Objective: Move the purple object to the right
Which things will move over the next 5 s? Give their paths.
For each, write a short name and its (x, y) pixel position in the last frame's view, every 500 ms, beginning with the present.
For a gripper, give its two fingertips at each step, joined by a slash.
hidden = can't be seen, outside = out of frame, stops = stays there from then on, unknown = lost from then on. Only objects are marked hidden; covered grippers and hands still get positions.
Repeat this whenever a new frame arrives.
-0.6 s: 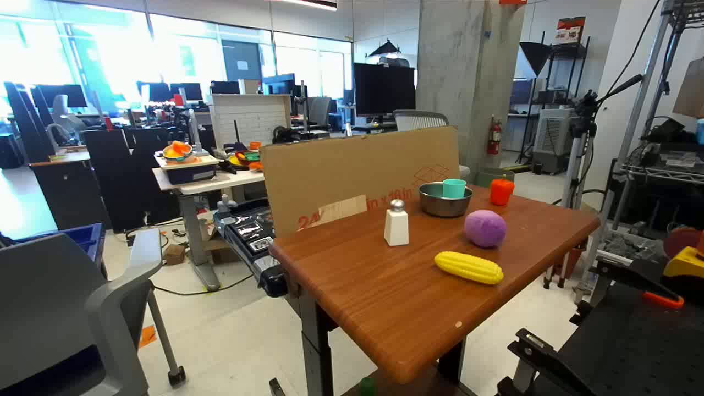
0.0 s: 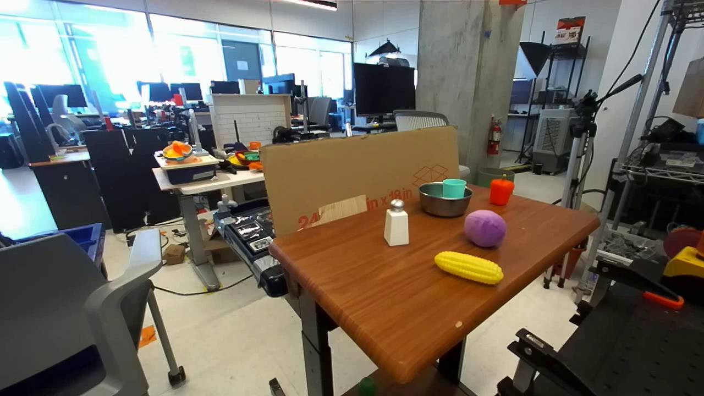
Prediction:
purple plush ball: (485, 229) (485, 229) (485, 229) (485, 229) (484, 229) (489, 219) (533, 172) (594, 159) (592, 175) (573, 194) (558, 201)
gripper: outside (684, 88)/(666, 98) (583, 156)/(550, 167) (530, 194)/(494, 201) (504, 218)/(472, 225) (488, 225)/(475, 230) (540, 171)/(532, 174) (606, 159)/(598, 162) (598, 174)/(589, 177) (579, 200)/(569, 202) (563, 203)/(547, 205)

